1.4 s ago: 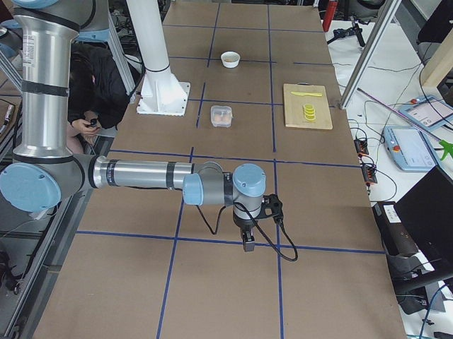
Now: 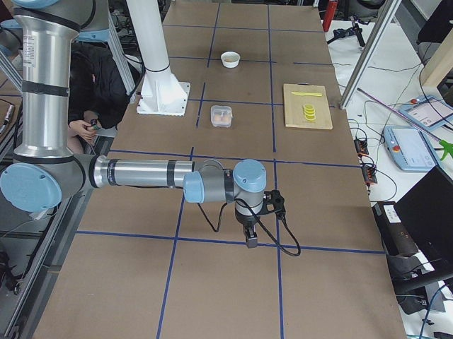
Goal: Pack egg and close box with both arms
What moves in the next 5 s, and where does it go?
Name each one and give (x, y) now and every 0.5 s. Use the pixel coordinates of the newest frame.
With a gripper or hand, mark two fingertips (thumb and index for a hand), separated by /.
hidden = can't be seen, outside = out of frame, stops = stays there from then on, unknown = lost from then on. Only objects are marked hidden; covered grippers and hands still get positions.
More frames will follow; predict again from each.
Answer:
robot's left gripper: outside outside outside (261, 8)/(253, 10) (252, 27)/(246, 31) (239, 44)/(233, 48) (231, 54)/(226, 57) (231, 60)/(227, 63) (231, 61)/(227, 65) stops

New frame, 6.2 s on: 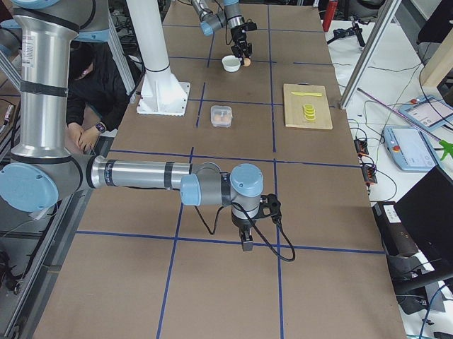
brown egg: (246, 62) (238, 77) (231, 92) (223, 107) (224, 110) stops
human hand on the left: (84, 133)/(80, 144) (84, 131)/(80, 142) (84, 129)/(81, 140) (84, 128)/(82, 138) (88, 132)/(89, 142) (92, 136)/(96, 146) (95, 135)/(98, 146) stops
human hand on the right: (81, 138)/(80, 148) (79, 135)/(77, 145) (77, 133)/(73, 142) (76, 131)/(70, 139) (73, 126)/(68, 132) (70, 120)/(66, 124) (71, 104)/(66, 108) (72, 96)/(67, 99) (73, 96)/(67, 99) (75, 97)/(67, 101) (84, 92)/(70, 97)
robot's left gripper: (247, 65)/(242, 67) (236, 86)/(229, 87) (230, 104)/(222, 105) (226, 109)/(218, 110) (225, 109)/(217, 110) (228, 106)/(213, 108) (235, 100)/(221, 102) (251, 75)/(239, 80) (275, 34)/(267, 40) (275, 12)/(271, 21) outside/(262, 8)

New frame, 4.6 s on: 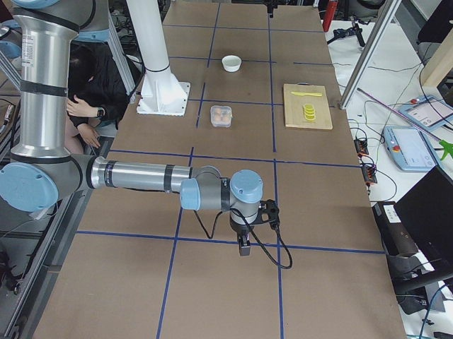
human hand on the right: (75, 97)/(67, 101) (87, 90)/(71, 96) (88, 90)/(73, 96) (88, 90)/(74, 97) outside outside outside (77, 102)/(72, 105) outside outside outside
robot's left gripper: (274, 10)/(270, 18) outside/(260, 4) outside outside outside stops
robot's right gripper: (239, 226)/(242, 250) (246, 219)/(251, 243) (250, 205)/(256, 228) (249, 183)/(255, 201) (244, 167)/(244, 169) (231, 145)/(231, 145) (223, 122)/(223, 122) (225, 114)/(225, 114) (236, 130)/(236, 130) (248, 157)/(249, 162) (248, 187)/(253, 206)

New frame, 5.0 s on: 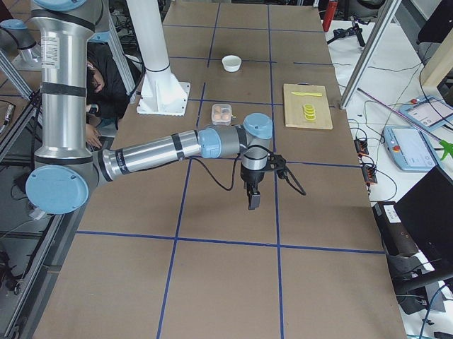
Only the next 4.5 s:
robot's right gripper: (247, 188)/(252, 206) (238, 202)/(239, 223) (232, 208)/(234, 231) (229, 223)/(230, 247) (231, 233)/(234, 256) (229, 229)/(230, 254) (231, 228)/(233, 252) stops

